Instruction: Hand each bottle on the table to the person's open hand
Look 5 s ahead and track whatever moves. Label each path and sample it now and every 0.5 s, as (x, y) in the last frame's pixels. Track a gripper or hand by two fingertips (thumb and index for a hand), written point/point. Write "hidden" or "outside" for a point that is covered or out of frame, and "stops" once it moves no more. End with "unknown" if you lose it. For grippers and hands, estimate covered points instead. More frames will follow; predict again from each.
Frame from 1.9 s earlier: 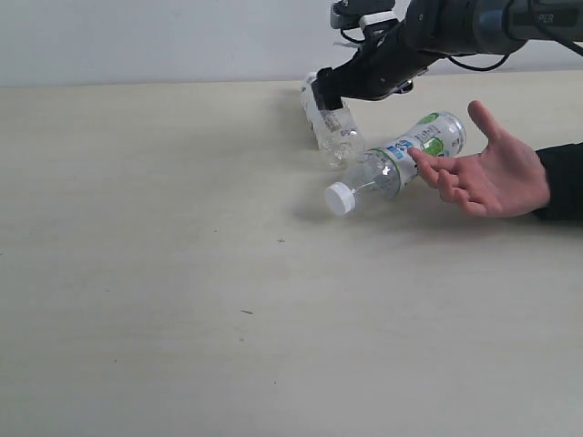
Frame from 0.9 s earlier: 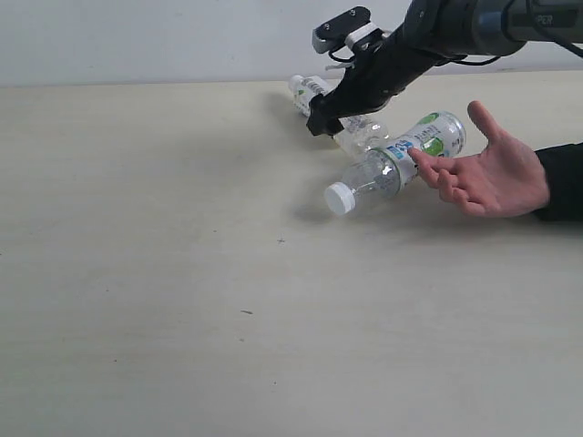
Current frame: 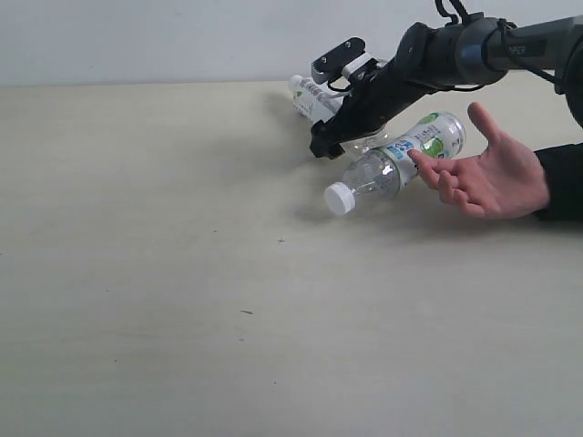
clear bottle with white label: (341, 117) (339, 117) (339, 93) (349, 59) (400, 50) (486, 84) (530, 153) (513, 158) (501, 171) (494, 179) (501, 170)
person's hand: (473, 106)/(410, 151) (473, 106)/(410, 151) (472, 106)/(410, 150) (472, 106)/(410, 149) (472, 106)/(410, 149) (472, 107)/(410, 150) (471, 109)/(411, 150) (473, 109)/(412, 148) (476, 109)/(413, 146) (477, 108)/(415, 145) (483, 97)/(424, 131)
robot's right gripper: (409, 132)/(461, 112) (410, 131)/(461, 109) (419, 122)/(453, 108) (434, 62)/(473, 51) (471, 60)/(518, 53) (547, 90)/outside outside (570, 172)/outside (550, 194)/outside (547, 194)/outside (545, 187)/outside

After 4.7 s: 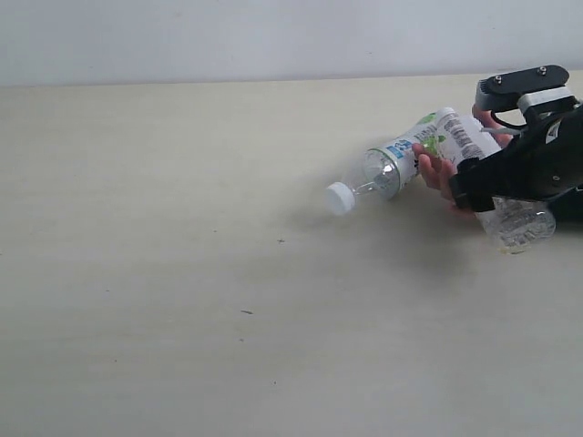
clear bottle with white label: (492, 181) (506, 162) (521, 143) (576, 47) hidden hidden hidden hidden hidden hidden hidden
person's hand: (476, 107)/(415, 146) (487, 90)/(430, 122) (498, 72)/(445, 98) (565, 2)/(526, 3) outside outside outside outside outside (564, 22)/(496, 51) (497, 101)/(417, 162)
robot's right gripper: (541, 194)/outside (560, 167)/outside outside outside outside outside outside outside outside outside outside

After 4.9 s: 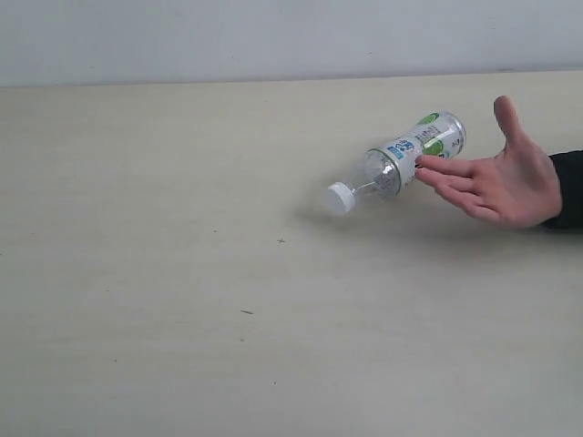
person's hand: (501, 98)/(417, 160) (482, 109)/(415, 168) (479, 110)/(416, 164) (482, 108)/(421, 160) (480, 109)/(420, 158) stops
robot's left gripper: outside outside outside outside outside outside outside outside outside (333, 107)/(347, 129) (361, 124)/(393, 173)

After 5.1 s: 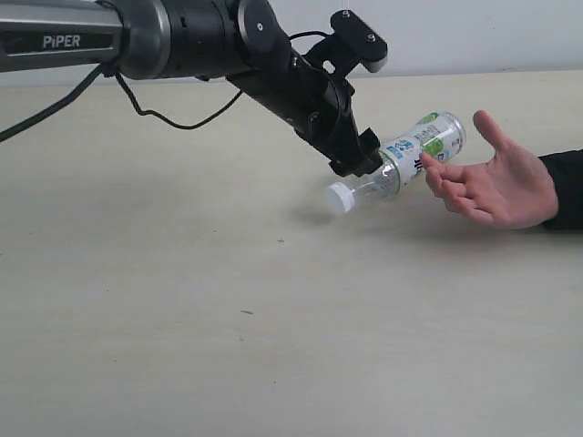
clear bottle with lime label: (400, 161) (400, 161) (403, 162) (415, 168) (414, 140) (409, 71) (445, 94) (473, 125) (492, 151) (500, 164) (498, 171)
person's hand: (479, 113)/(422, 156) (478, 113)/(421, 155) (478, 114)/(422, 156) (478, 114)/(422, 155) (478, 113)/(424, 154) (479, 111)/(426, 153) (480, 112)/(426, 154) (483, 115)/(422, 156) (487, 120)/(417, 160) (492, 123)/(420, 163) (492, 127)/(419, 168)
robot's left gripper: (360, 125)/(393, 174) (366, 128)/(402, 173) (394, 151)/(430, 194) (394, 172)/(429, 214) (395, 174)/(426, 213) (388, 92)/(434, 124) (424, 134)/(499, 154) (469, 184)/(558, 180) (501, 217)/outside (501, 224)/outside (496, 235)/(578, 234)

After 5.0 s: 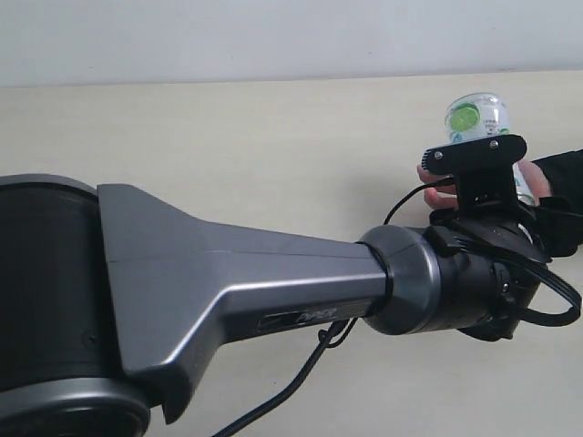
clear bottle with lime label: (498, 171) (499, 169) (527, 178) (517, 170) (542, 109) (560, 33) hidden hidden hidden hidden hidden
person's hand: (492, 127)/(419, 168) (492, 127)/(422, 165) (503, 132)/(424, 178) (509, 137)/(426, 187) (540, 51)/(473, 140) outside outside outside outside outside outside
robot's left gripper: (496, 235)/(578, 234) (491, 234)/outside (453, 175)/(549, 175) (348, 9)/(349, 9) outside outside outside outside outside outside outside

